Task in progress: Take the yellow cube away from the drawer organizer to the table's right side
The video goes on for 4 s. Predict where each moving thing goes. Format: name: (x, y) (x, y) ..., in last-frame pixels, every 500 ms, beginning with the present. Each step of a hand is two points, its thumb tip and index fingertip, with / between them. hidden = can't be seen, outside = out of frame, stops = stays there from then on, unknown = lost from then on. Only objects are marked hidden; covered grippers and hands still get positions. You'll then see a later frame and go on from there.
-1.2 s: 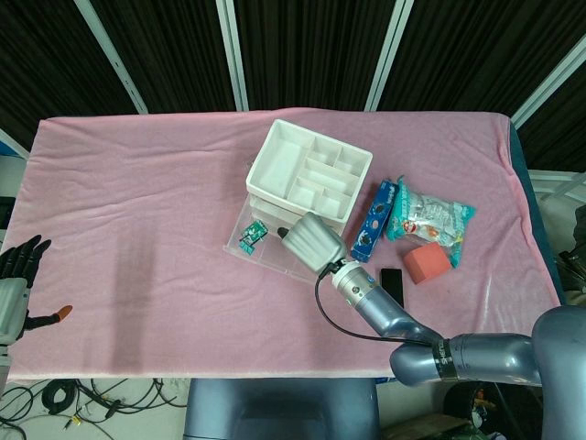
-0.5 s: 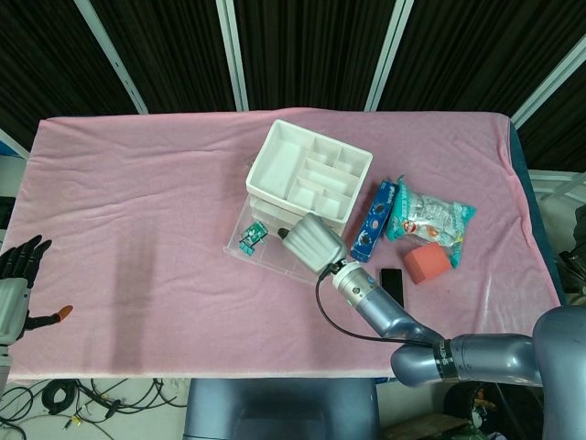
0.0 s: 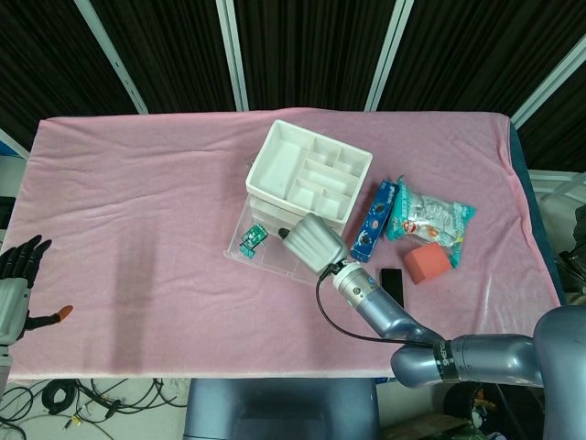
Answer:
yellow cube: hidden hidden hidden hidden (364, 232) (439, 273) (443, 297) (462, 291) (467, 282)
right hand: (299, 253)/(287, 239) (300, 254)/(288, 241) (299, 255)/(287, 241) (311, 248)/(300, 233) (373, 241)/(362, 221) (449, 281)/(440, 261) (450, 305)/(444, 285) (467, 306)/(459, 274) (471, 307)/(455, 258)

